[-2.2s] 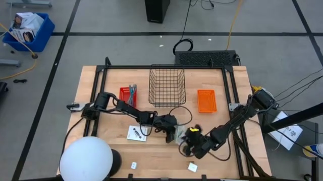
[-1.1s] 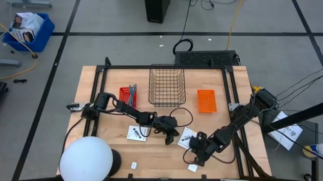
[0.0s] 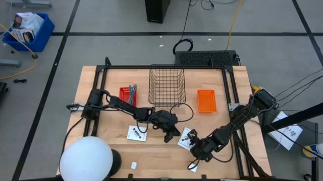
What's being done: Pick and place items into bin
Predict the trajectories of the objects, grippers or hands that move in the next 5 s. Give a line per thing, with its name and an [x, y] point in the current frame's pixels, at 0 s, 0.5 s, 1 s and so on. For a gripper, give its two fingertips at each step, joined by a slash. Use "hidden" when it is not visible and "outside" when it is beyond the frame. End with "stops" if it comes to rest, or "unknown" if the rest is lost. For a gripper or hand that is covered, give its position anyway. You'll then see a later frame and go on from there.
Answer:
white printed box A: [188, 138] [187, 138] [188, 137] [189, 135] [195, 120] [203, 104] [206, 97] [206, 99] stops
robot's left gripper: [181, 134]/[181, 136] [180, 134]/[180, 136] [180, 138]/[179, 139] [179, 141]/[178, 143] [177, 141]/[177, 143] [178, 140]/[178, 141] [177, 141]/[176, 143] [177, 141]/[177, 143] [177, 141]/[177, 143] [173, 140]/[173, 142] [158, 137]/[157, 138]
robot's right gripper: [193, 150]/[189, 145] [190, 149]/[188, 145] [189, 146]/[189, 146] [187, 142]/[187, 142] [189, 126]/[189, 126] [201, 99]/[201, 99] [200, 93]/[200, 93] [201, 94]/[202, 94] [199, 94]/[202, 93] [186, 107]/[188, 104] [180, 133]/[180, 129]

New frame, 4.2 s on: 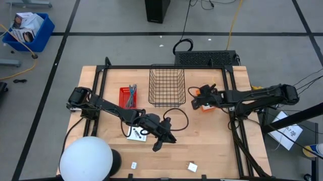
white printed box B: [137, 133] [137, 133] [137, 133] [137, 133] [137, 133] [137, 133] [143, 135] [152, 137] [160, 140] [163, 142] [163, 143]
robot's left gripper: [176, 141]/[176, 143] [167, 137]/[166, 138] [152, 135]/[152, 136] [141, 128]/[141, 129] [132, 128]/[132, 128] [129, 131]/[129, 131] [133, 136]/[133, 136] [141, 136]/[141, 136] [148, 139]/[148, 139] [151, 139]/[151, 139] [151, 140]/[151, 140]
robot's right gripper: [194, 97]/[197, 95] [184, 116]/[185, 112] [178, 140]/[177, 135] [171, 144]/[170, 140] [170, 142]/[170, 142] [170, 142]/[170, 142] [170, 142]/[170, 142] [170, 140]/[170, 140] [173, 138]/[173, 138] [175, 143]/[175, 143] [173, 147]/[173, 147]

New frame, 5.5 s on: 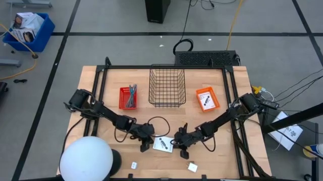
white printed box B: [164, 143] [165, 143] [166, 134] [167, 149] [167, 150] [165, 150] [164, 149] [163, 142] [163, 139] stops
robot's left gripper: [154, 143]/[154, 143] [157, 141]/[157, 141] [160, 136]/[160, 136] [160, 137]/[160, 137] [159, 141]/[159, 141] [155, 147]/[155, 147] [155, 148]/[155, 148] [155, 146]/[155, 146] [154, 141]/[154, 142] [154, 139]/[154, 140] [156, 140]/[156, 140]
robot's right gripper: [171, 146]/[171, 146] [172, 144]/[172, 144] [173, 136]/[173, 136] [167, 141]/[167, 140] [173, 144]/[173, 140] [174, 148]/[174, 148] [168, 154]/[168, 154] [165, 144]/[165, 144] [167, 141]/[167, 141] [174, 135]/[174, 135] [171, 137]/[171, 137]

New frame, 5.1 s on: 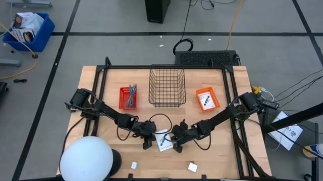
white printed box B: [164, 140] [160, 143] [167, 136] [170, 133] [170, 133] [169, 136] [166, 137] [165, 137] [162, 137] stops
robot's left gripper: [156, 140]/[156, 140] [157, 139]/[157, 139] [161, 138]/[161, 138] [163, 135]/[163, 135] [162, 133]/[162, 133] [161, 134]/[161, 134] [159, 135]/[159, 135] [158, 135]/[158, 135] [159, 133]/[159, 134] [161, 132]/[161, 132] [162, 133]/[162, 133]
robot's right gripper: [170, 139]/[170, 139] [164, 140]/[164, 140] [166, 136]/[166, 136] [173, 130]/[173, 130] [175, 131]/[175, 131] [177, 131]/[177, 131] [174, 134]/[174, 134] [170, 134]/[170, 134] [167, 136]/[167, 136] [167, 135]/[167, 135] [166, 132]/[166, 132]

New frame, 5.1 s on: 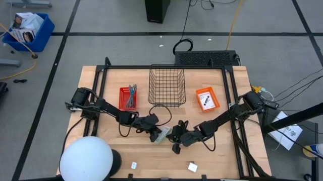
white printed box B: [163, 135] [172, 135] [189, 131] [199, 129] [196, 131] [195, 132] [190, 133] [184, 135] [186, 133] stops
robot's right gripper: [166, 132]/[166, 132] [165, 129]/[165, 129] [169, 129]/[169, 129] [187, 131]/[187, 131] [196, 140]/[196, 134] [200, 138]/[199, 133] [197, 138]/[196, 135] [191, 138]/[191, 138] [187, 137]/[187, 137] [186, 134]/[186, 133] [187, 129]/[188, 122]

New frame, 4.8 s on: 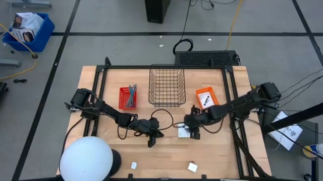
robot's left gripper: [164, 136]/[164, 137] [164, 136]/[164, 137] [163, 136]/[163, 137] [163, 136]/[163, 137] [165, 133]/[165, 133] [170, 132]/[170, 133] [173, 129]/[173, 129] [179, 134]/[179, 134] [178, 133]/[178, 133] [179, 141]/[179, 141] [178, 139]/[178, 139]
robot's right gripper: [187, 129]/[188, 124] [188, 130]/[188, 124] [190, 130]/[190, 130] [189, 126]/[189, 126] [192, 132]/[192, 132] [195, 133]/[195, 132] [198, 131]/[198, 131] [201, 133]/[201, 133] [195, 136]/[195, 136] [192, 131]/[192, 131] [191, 125]/[191, 125]

